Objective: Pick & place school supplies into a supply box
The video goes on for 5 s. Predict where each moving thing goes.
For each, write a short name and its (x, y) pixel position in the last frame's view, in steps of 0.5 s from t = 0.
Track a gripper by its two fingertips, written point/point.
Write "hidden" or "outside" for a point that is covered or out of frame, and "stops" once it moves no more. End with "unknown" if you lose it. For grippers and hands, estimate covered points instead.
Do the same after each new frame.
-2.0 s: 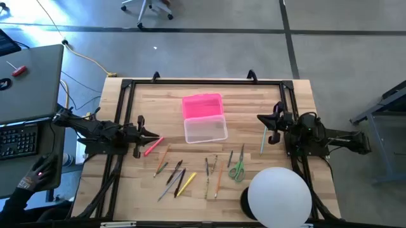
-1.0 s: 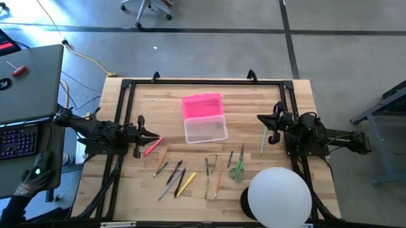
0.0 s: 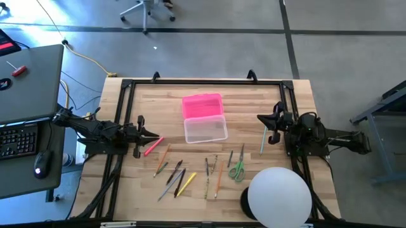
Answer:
robot's left gripper: (159, 136)/(159, 139) (159, 136)/(159, 139) (159, 136)/(159, 139) (159, 136)/(159, 139) (157, 127)/(157, 130) (158, 122)/(159, 124) (163, 126)/(164, 128) (163, 121)/(164, 123) (162, 123)/(164, 127) (163, 133)/(165, 136) (163, 135)/(165, 138)

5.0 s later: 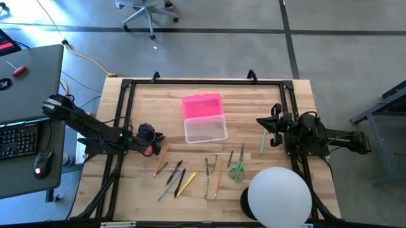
pink marker: (154, 146) (154, 146) (156, 145) (158, 144) (171, 140) (204, 130) stops
robot's left gripper: (163, 135)/(165, 138) (162, 138)/(164, 141) (160, 138)/(162, 141) (165, 134)/(166, 134) (185, 127)/(185, 127) (219, 122)/(219, 122) (220, 111)/(220, 112) (184, 99)/(185, 100) (172, 101)/(174, 102) stops

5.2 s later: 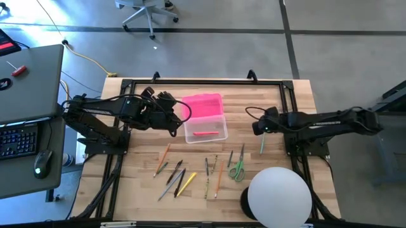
light blue pencil: (263, 140) (263, 140) (263, 140) (261, 139) (254, 138) (243, 135) (232, 132) (222, 130) (212, 129) (209, 128) (209, 127)
robot's left gripper: (171, 100)/(173, 102) (171, 100)/(172, 102) (171, 100)/(172, 102) (170, 101)/(171, 102) (170, 101)/(171, 102) (170, 102)/(171, 104) (169, 104)/(170, 106) (157, 100)/(158, 102) (155, 104)/(156, 105) (155, 107)/(156, 108) (149, 140)/(151, 141)
robot's right gripper: (262, 123)/(265, 123) (265, 125)/(268, 125) (264, 125)/(267, 125) (260, 122)/(261, 122) (247, 120)/(247, 120) (233, 115)/(233, 115) (213, 114)/(213, 114) (191, 118)/(191, 118) (190, 122)/(190, 121) (191, 123)/(192, 119) (202, 121)/(203, 117)

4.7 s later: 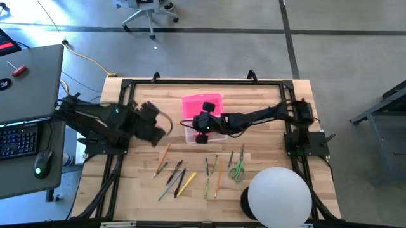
orange pencil: (162, 160) (162, 160) (162, 160) (162, 160) (162, 160) (162, 160) (162, 159) hidden hidden hidden (164, 145)
robot's left gripper: (154, 117)/(155, 118) (157, 150)/(158, 151) (161, 152)/(162, 153) (162, 152)/(162, 153) (161, 153)/(163, 155) (165, 148)/(169, 153) (168, 146)/(169, 147) (174, 143)/(174, 144) (188, 135)/(189, 136) (168, 132)/(172, 137) (163, 136)/(167, 142)
robot's right gripper: (194, 122)/(195, 118) (208, 119)/(209, 114) (219, 121)/(220, 116) stops

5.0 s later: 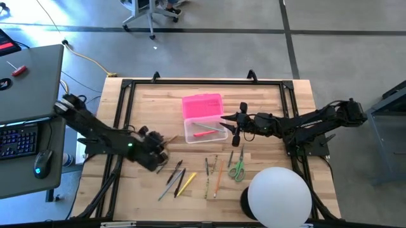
orange pencil: (164, 145) (164, 145) (164, 145) (164, 145) (170, 143) (187, 135) (204, 129) (206, 132) stops
robot's left gripper: (163, 136)/(167, 142) (162, 135)/(166, 140) (164, 140)/(168, 146) (164, 140)/(167, 144) (169, 140)/(169, 141) (196, 134)/(196, 135) (211, 125)/(211, 126) (210, 124)/(212, 129) (201, 119)/(203, 126) (174, 154)/(176, 159) (165, 160)/(169, 166)
robot's right gripper: (219, 123)/(221, 119) (220, 121)/(221, 117) (220, 121)/(221, 117) (220, 122)/(221, 118) (220, 122)/(221, 118) (220, 123)/(221, 119) (227, 133)/(228, 129) (226, 139)/(226, 135) stops

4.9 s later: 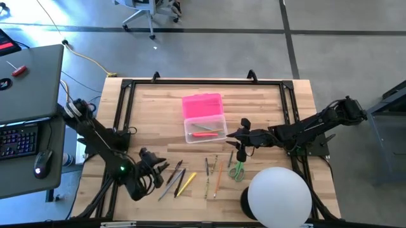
short dark green pencil: (162, 168) (162, 168) (162, 168) (162, 167) (162, 166) hidden hidden (202, 130) stops
robot's left gripper: (166, 159)/(170, 165) (164, 159)/(170, 165) (165, 158)/(170, 163) (165, 158)/(169, 164) (169, 156)/(170, 157) (192, 142)/(193, 143) (205, 126)/(206, 127) (210, 121)/(212, 125) (206, 115)/(207, 119) stops
robot's right gripper: (225, 142)/(226, 138) (225, 140)/(226, 136) (225, 140)/(226, 136) (225, 140)/(226, 136) (225, 138)/(226, 134) (224, 137)/(226, 132) (224, 136)/(225, 132) (224, 137)/(226, 132) (228, 156)/(228, 151) (242, 181)/(239, 177) (239, 179)/(236, 176)

